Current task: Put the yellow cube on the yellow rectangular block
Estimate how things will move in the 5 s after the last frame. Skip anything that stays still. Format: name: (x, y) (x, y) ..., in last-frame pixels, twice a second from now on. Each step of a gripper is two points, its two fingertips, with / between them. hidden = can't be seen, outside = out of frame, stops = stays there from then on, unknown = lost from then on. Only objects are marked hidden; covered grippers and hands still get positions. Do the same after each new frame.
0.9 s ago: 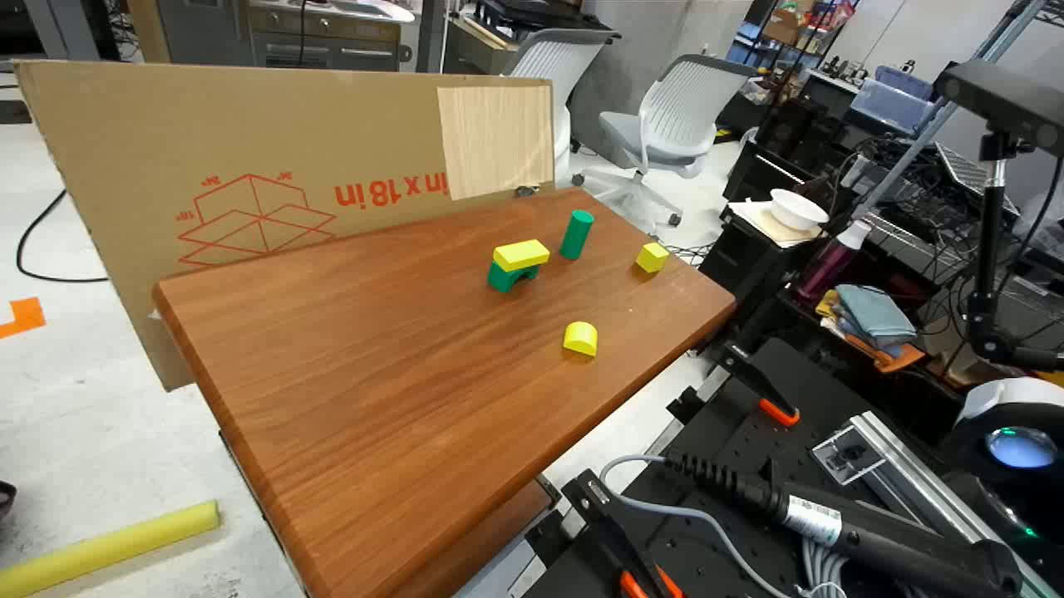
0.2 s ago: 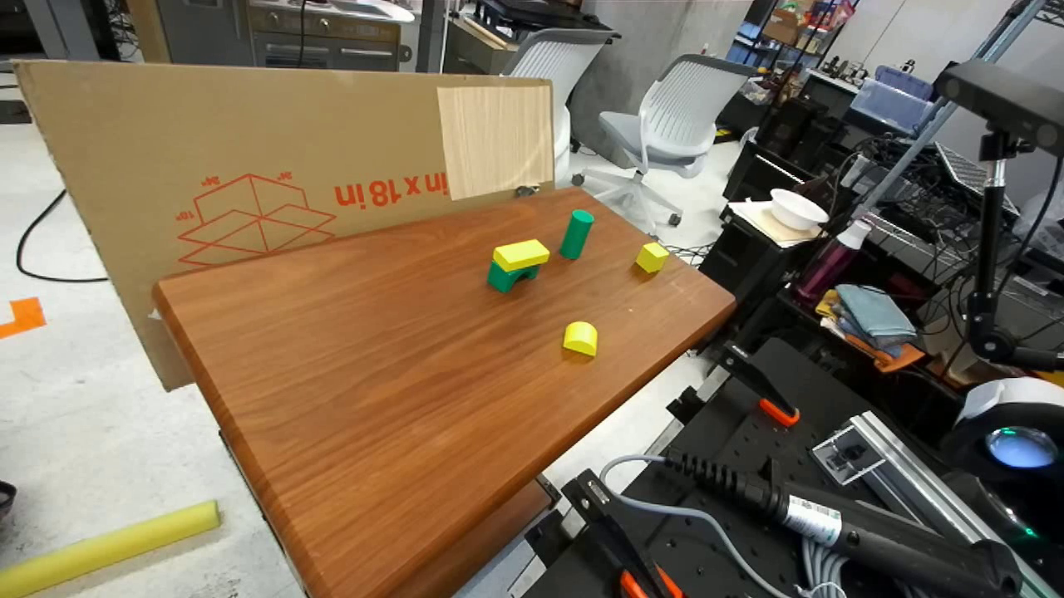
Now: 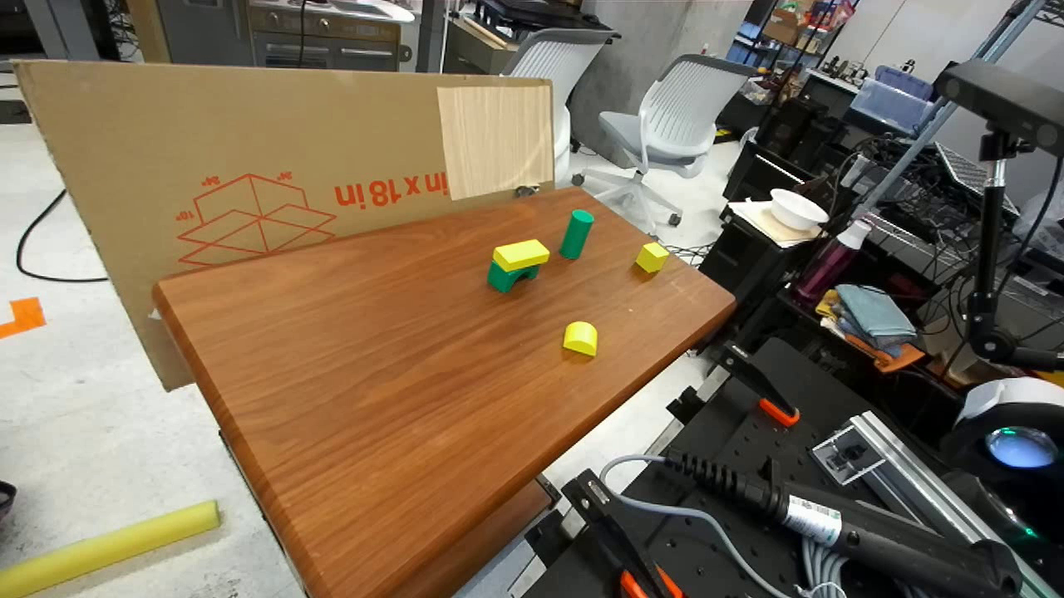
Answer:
yellow cube: (652, 257) (652, 257) (652, 257) (652, 257) (652, 257) (652, 257) (652, 257) (652, 257) (652, 257) (653, 239) (653, 221)
gripper: outside outside (787, 46)/(738, 17) (698, 164)/(636, 159) (711, 206)/(660, 208) (706, 215)/(660, 220) (698, 235)/(653, 240) (686, 241)/(642, 248) (675, 252)/(632, 260) (655, 261)/(634, 267) (656, 224)/(640, 228)

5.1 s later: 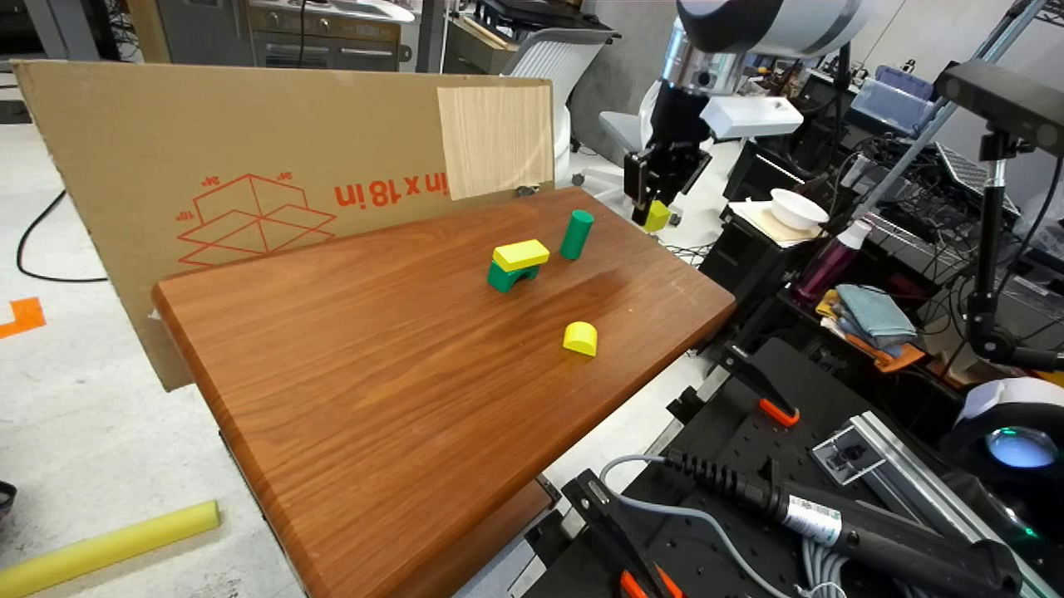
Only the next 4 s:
yellow cube: (653, 214) (627, 194) (578, 216) (556, 228) (534, 237) (520, 232) (527, 230) stops
gripper: (655, 219)/(640, 223) (624, 197)/(607, 202) (578, 220)/(559, 226) (556, 235)/(537, 240) (534, 243)/(514, 248) (520, 237)/(500, 243) (534, 235)/(515, 240) (534, 239)/(515, 245) (543, 231)/(501, 244)

